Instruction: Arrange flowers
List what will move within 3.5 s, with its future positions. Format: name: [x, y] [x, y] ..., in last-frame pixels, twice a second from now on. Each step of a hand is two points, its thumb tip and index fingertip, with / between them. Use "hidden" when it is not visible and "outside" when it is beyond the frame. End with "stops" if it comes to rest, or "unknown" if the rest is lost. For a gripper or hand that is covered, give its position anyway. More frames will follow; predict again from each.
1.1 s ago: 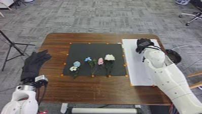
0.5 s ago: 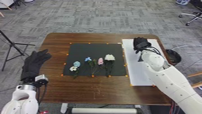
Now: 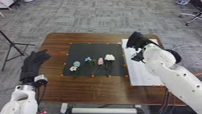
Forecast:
dark blue flower: hidden [123, 62] [120, 64] [115, 64] [114, 65] stops
left robot hand: [50, 56]/[47, 50] [50, 56]/[47, 50] [51, 56]/[47, 50] [52, 57]/[49, 50] [52, 57]/[48, 50] [51, 56]/[48, 50] [50, 55]/[46, 49] [48, 53]/[43, 47]
right robot hand: [129, 48]/[127, 47] [123, 62]/[121, 60] [121, 65]/[118, 63] [120, 63]/[116, 59] [123, 55]/[118, 48] [126, 47]/[120, 37] [140, 46]/[139, 37] [154, 45]/[158, 37]

